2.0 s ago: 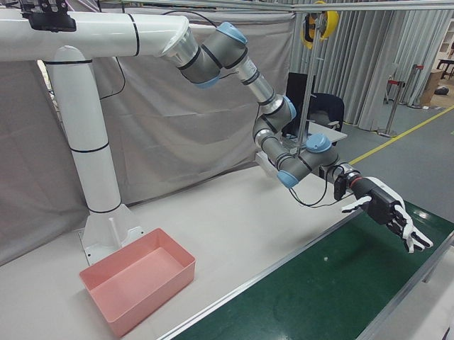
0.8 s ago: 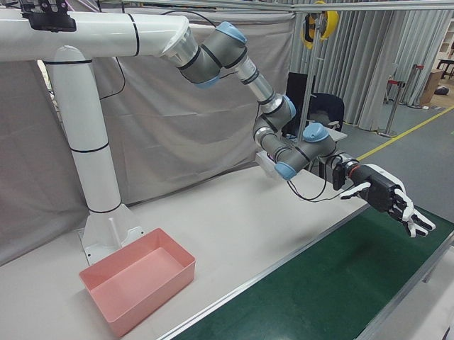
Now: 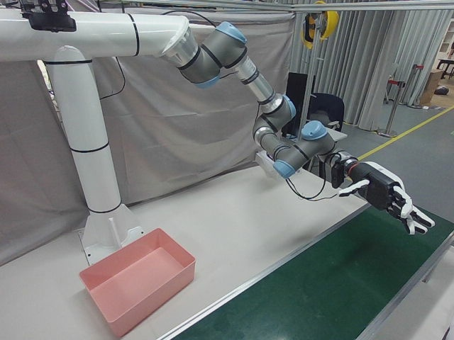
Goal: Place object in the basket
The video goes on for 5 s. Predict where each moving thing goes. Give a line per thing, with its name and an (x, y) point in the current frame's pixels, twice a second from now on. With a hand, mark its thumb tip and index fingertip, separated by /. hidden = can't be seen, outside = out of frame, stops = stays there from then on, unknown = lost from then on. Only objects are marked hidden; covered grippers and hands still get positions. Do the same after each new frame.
five-fingered robot hand: (338, 194)/(403, 217) (336, 191)/(399, 214) (334, 189)/(397, 212) (332, 187)/(395, 209) (330, 184)/(394, 206) (329, 184)/(393, 205) (329, 183)/(392, 204) stops

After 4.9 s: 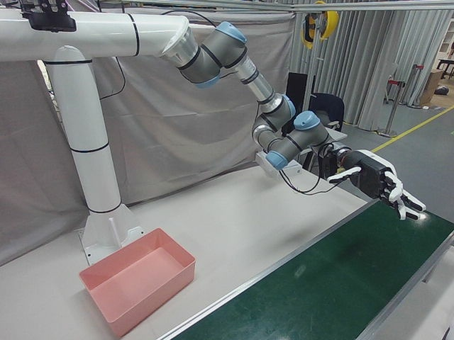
red plush toy: hidden hidden hidden hidden hidden hidden hidden hidden (239, 339) (248, 339) (258, 338)
five-fingered robot hand: (328, 180)/(391, 200) (324, 186)/(386, 209) (322, 193)/(382, 219) (326, 206)/(385, 233) (329, 218)/(388, 248) (331, 224)/(390, 256) (330, 224)/(390, 257) (330, 223)/(391, 257) stops

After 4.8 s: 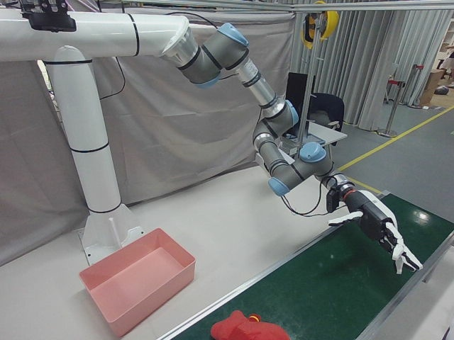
red plush toy: (254, 339) (263, 336) (273, 331) (282, 327) (291, 321) (298, 315) (306, 310) (314, 305) (320, 300) (317, 293) (314, 285)
five-fingered robot hand: (328, 223)/(394, 259) (329, 225)/(393, 259) (329, 226)/(392, 260) (329, 228)/(392, 262) (327, 230)/(395, 266) (323, 235)/(392, 273) (306, 245)/(372, 290) (296, 253)/(359, 302) (293, 257)/(356, 308) (291, 260)/(347, 300) (288, 262)/(337, 292)

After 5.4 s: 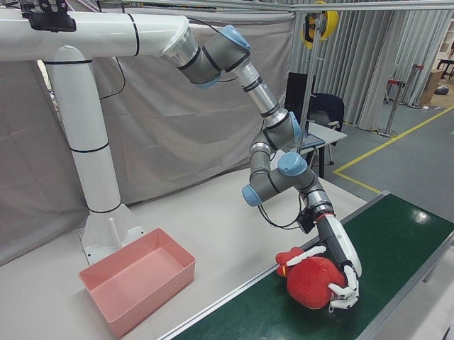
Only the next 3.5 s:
red plush toy: (311, 279) (247, 260) (182, 242) (151, 239) (155, 254) (159, 269) stops
five-fingered robot hand: (287, 264)/(329, 285) (228, 246)/(255, 269) (169, 227)/(181, 253) (139, 215)/(140, 248) (140, 211)/(135, 257) (141, 206)/(131, 265) (146, 198)/(138, 252) (149, 193)/(143, 245)

